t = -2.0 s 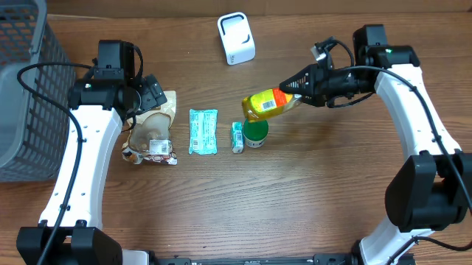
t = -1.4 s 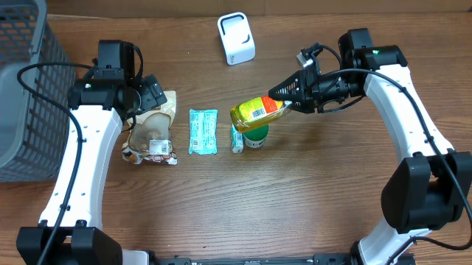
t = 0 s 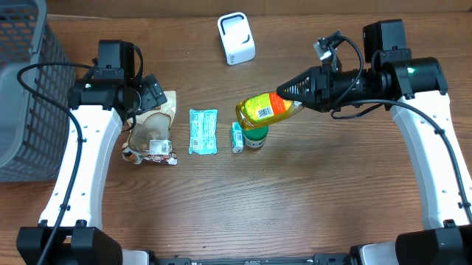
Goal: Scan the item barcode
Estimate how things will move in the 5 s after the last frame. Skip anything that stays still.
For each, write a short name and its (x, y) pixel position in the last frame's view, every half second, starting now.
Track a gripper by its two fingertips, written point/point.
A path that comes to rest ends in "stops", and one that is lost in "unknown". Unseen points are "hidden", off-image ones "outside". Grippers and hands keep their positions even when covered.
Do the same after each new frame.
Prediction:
yellow liquid bottle: (269, 108) (269, 109) (268, 113) (261, 131) (254, 141) (263, 120) (271, 99) (268, 26) (261, 3) (256, 3) (251, 5)
robot's right gripper: (281, 93)/(286, 97) (281, 93)/(286, 97) (281, 98)/(286, 102) (264, 124)/(271, 126) (259, 125)/(266, 127) (268, 117)/(277, 118) (280, 90)/(291, 91) (280, 12)/(291, 12) outside (242, 6)/outside (240, 17)/(247, 8)

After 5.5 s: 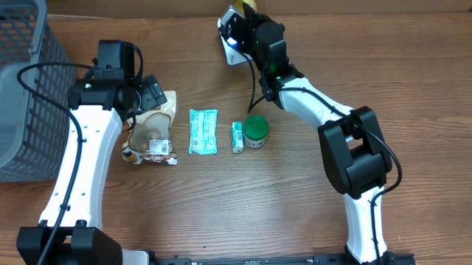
yellow liquid bottle: (246, 7) (244, 12) (242, 15) hidden hidden (349, 118) (349, 122) (351, 120) stops
robot's right gripper: (238, 16)/(244, 8) (235, 22)/(241, 14) (234, 20)/(241, 13) (249, 2)/outside (329, 56)/(341, 56) (352, 107)/(363, 110) (354, 101)/(364, 104) (355, 101)/(365, 104) (350, 101)/(371, 107) (356, 69)/(382, 76) (293, 64)/(330, 70)

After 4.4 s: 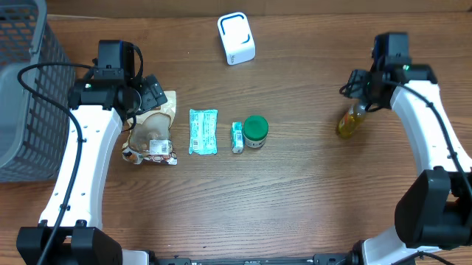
robot's right gripper: (351, 87)/(376, 94) (308, 59)/(345, 65) (241, 88)/(278, 89) (237, 96)/(273, 96) (249, 95)/(287, 99) (255, 98)/(291, 106) (254, 99)/(289, 107) (252, 101)/(286, 111) (244, 116)/(277, 125) (248, 124)/(279, 131) (248, 124)/(279, 132)

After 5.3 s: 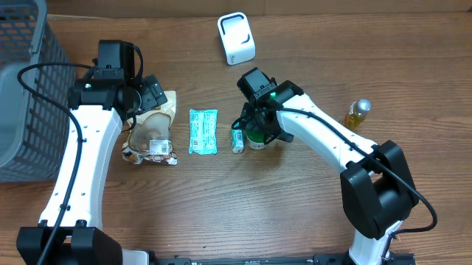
white jar with green lid: (257, 134) (263, 135) (273, 136) (283, 137) (288, 138) stops
robot's right gripper: (250, 124)/(282, 133) (257, 127)/(290, 135) (281, 125)/(314, 136) (282, 125)/(314, 138) (277, 127)/(308, 141) (274, 130)/(304, 145) (274, 130)/(304, 145) (273, 131)/(303, 146) (273, 131)/(303, 146) (275, 132)/(300, 144) (277, 134)/(298, 143)

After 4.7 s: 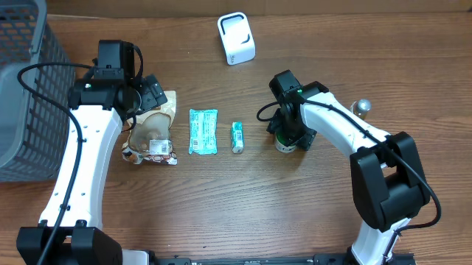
robot's right gripper: (277, 133)/(299, 144) (278, 135)/(298, 142) (273, 139)/(297, 140) (271, 141)/(298, 142) (271, 141)/(297, 142) (267, 139)/(299, 139) (272, 141)/(296, 141) stops

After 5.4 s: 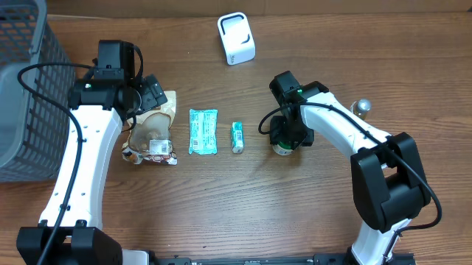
white jar with green lid: (285, 141) (276, 151) (259, 160) (259, 161) (260, 159) (261, 159) (261, 160) (261, 160) (261, 160) (261, 160) (263, 155)
robot's right gripper: (276, 142)/(296, 143) (264, 148)/(283, 152) (244, 158)/(262, 168) (247, 156)/(264, 168) (248, 154)/(265, 167) (248, 154)/(265, 167) (249, 155)/(265, 168) (249, 155)/(265, 168) (249, 155)/(265, 168) (249, 156)/(266, 170) (250, 152)/(266, 163)

